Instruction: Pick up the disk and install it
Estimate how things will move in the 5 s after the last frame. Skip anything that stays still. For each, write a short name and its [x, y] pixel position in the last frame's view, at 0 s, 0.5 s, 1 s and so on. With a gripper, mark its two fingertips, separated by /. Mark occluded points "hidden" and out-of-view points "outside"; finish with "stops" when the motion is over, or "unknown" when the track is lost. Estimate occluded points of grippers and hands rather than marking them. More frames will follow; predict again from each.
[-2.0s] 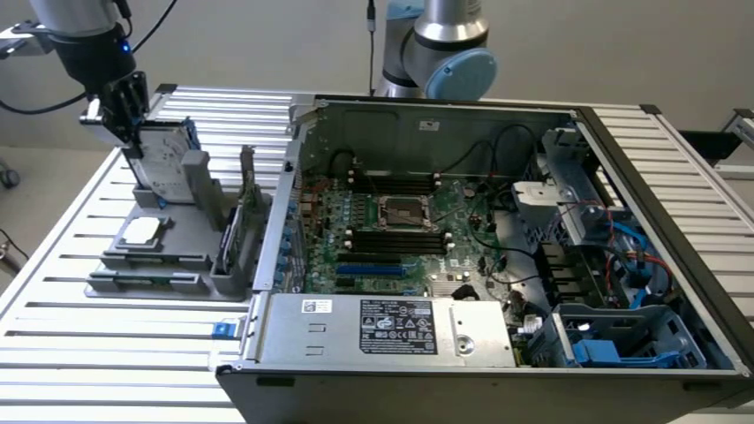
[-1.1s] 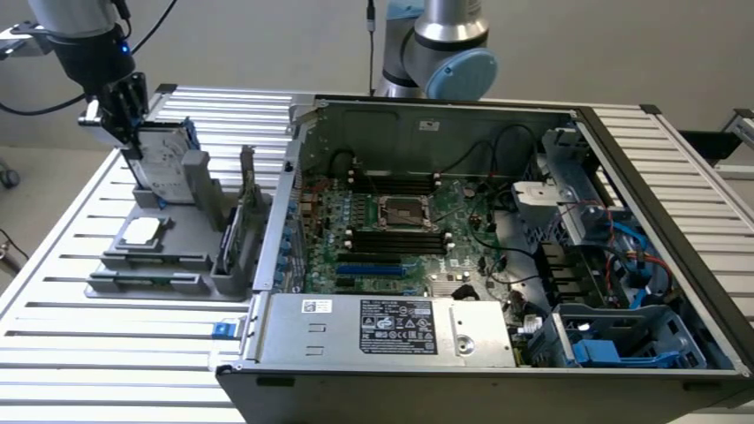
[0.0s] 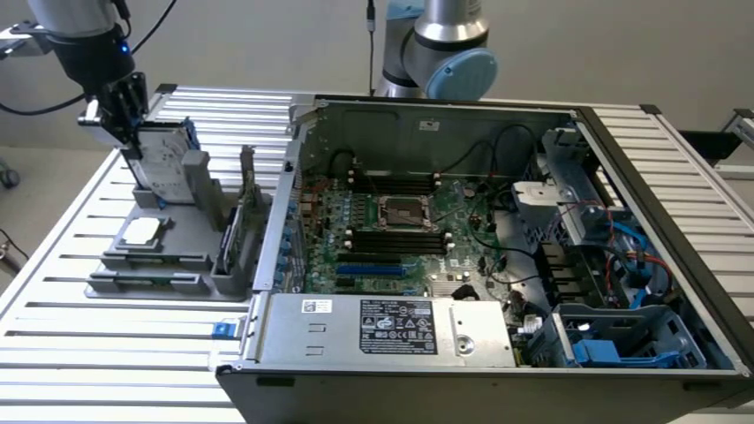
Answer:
hard disk in blue caddy: [166, 163] [165, 160] [162, 152] [157, 141] [153, 129] [151, 115] [148, 101] [158, 86] [169, 71] [181, 57] [195, 49]
gripper: [145, 152]/[139, 162] [143, 149]/[138, 159] [140, 142]/[134, 152] [134, 130]/[128, 140] [127, 116]/[121, 126] [121, 102]/[114, 112] [123, 87]/[116, 97] [133, 72]/[126, 81] [144, 55]/[137, 64] [155, 38]/[148, 47] [167, 21]/[160, 30]

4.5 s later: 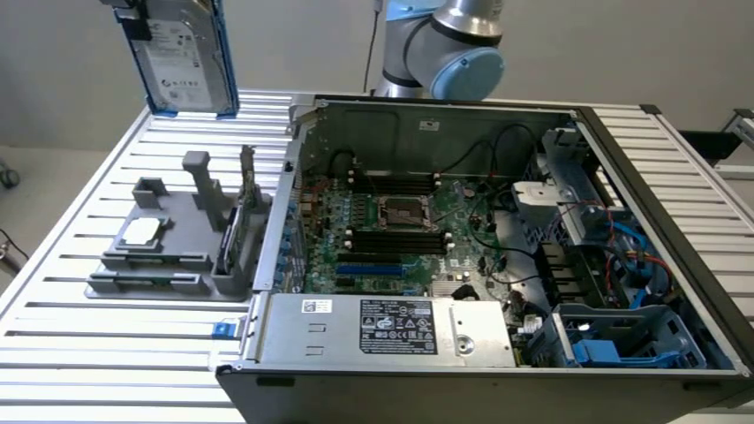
hard disk in blue caddy: [181, 57] [195, 49] [209, 41] [223, 35] [241, 37] [261, 39] [282, 40] [303, 41] [324, 41] [343, 35] [363, 34]
gripper: [155, 38]/[148, 47] [167, 21]/[160, 30] [181, 14]/[175, 22] [198, 14]/[192, 22] [217, 16]/[212, 24] [236, 18]/[232, 27] [257, 20]/[253, 29] [277, 22]/[274, 31] [296, 19]/[294, 28] [317, 10]/[316, 19] [337, 5]/[337, 14]

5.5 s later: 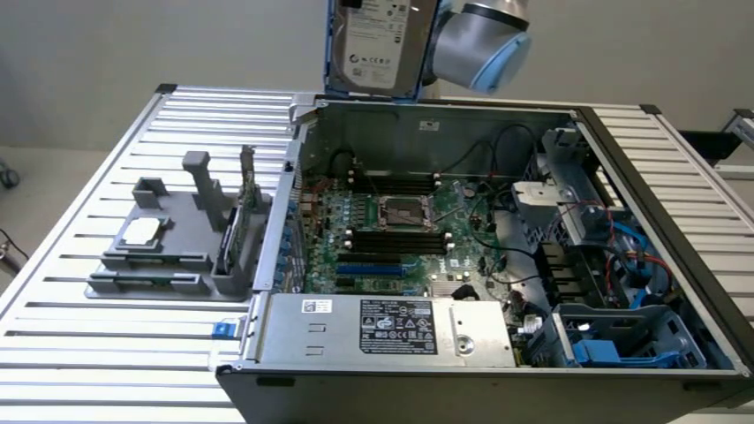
hard disk in blue caddy: [383, 35] [396, 39] [419, 41] [441, 44] [463, 47] [479, 49] [496, 51] [511, 54] [524, 57] [535, 61] [547, 65]
gripper: [355, 9]/[355, 19] [368, 14]/[369, 23] [390, 17]/[392, 27] [412, 20]/[415, 31] [434, 24]/[438, 35] [450, 25]/[454, 37] [466, 30]/[471, 42] [477, 35]/[482, 46] [489, 38]/[495, 49] [499, 42]/[505, 54] [509, 47]/[516, 59]

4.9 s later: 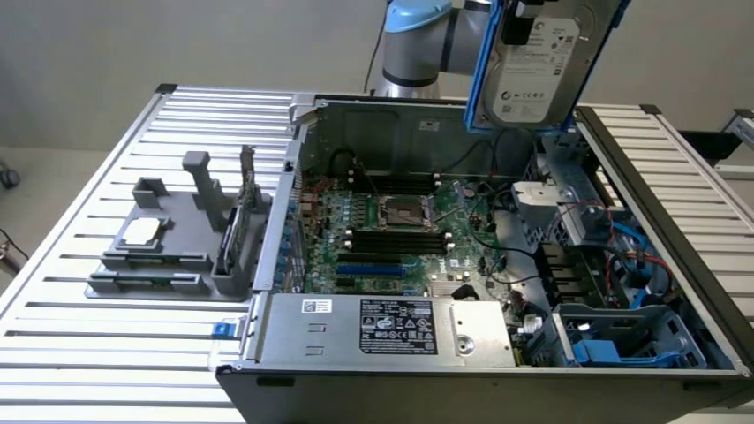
hard disk in blue caddy: [544, 64] [556, 69] [567, 74] [578, 81] [589, 87] [599, 94] [613, 102] [623, 111] [634, 120] [646, 128] [664, 140]
gripper: [507, 46]/[514, 58] [518, 51]/[525, 64] [527, 57]/[535, 70] [536, 65]/[544, 78] [543, 72]/[552, 86] [552, 80]/[562, 95] [561, 88]/[571, 104] [570, 97]/[581, 114] [580, 107]/[592, 124] [592, 117]/[605, 135] [608, 126]/[622, 145]

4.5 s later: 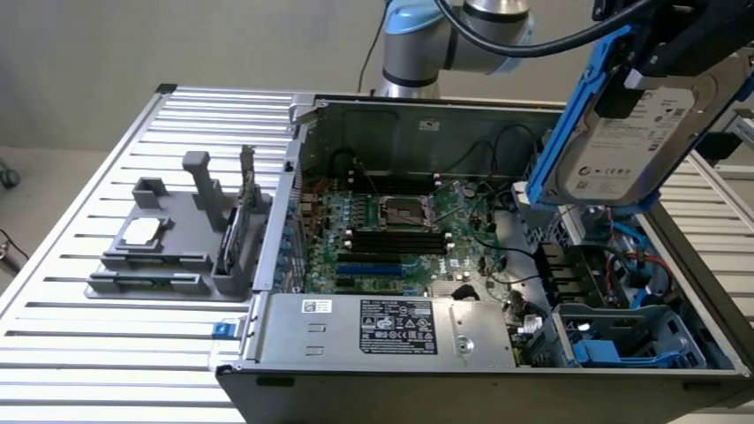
hard disk in blue caddy: [646, 128] [664, 140] [682, 152] [697, 166] [709, 185] [721, 203] [720, 219] [710, 232] [699, 241] [688, 249] [678, 255]
gripper: [592, 117]/[605, 135] [608, 126]/[622, 145] [627, 136]/[643, 156] [647, 147]/[663, 169] [666, 162]/[684, 185] [684, 182]/[704, 208] [687, 203]/[708, 231] [679, 214]/[699, 241] [671, 222]/[690, 249] [664, 230]/[682, 257] [656, 238]/[673, 264]

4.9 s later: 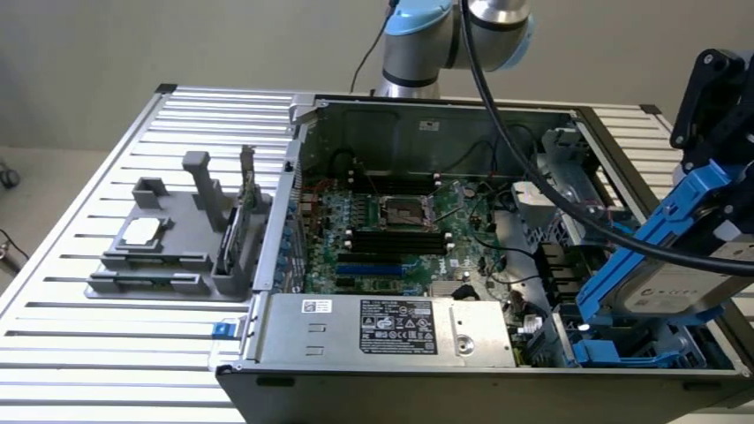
hard disk in blue caddy: [680, 254] [673, 259] [667, 264] [660, 269] [657, 271] [655, 273] [652, 275] [650, 277] [647, 280] [645, 282] [642, 285]
gripper: [657, 236]/[675, 263] [650, 242]/[666, 269] [642, 247]/[657, 272] [636, 250]/[651, 275] [638, 250]/[653, 276] [637, 252]/[652, 277] [634, 255]/[649, 281] [633, 258]/[647, 283] [630, 260]/[644, 285] [628, 263]/[641, 288] [625, 265]/[638, 290]

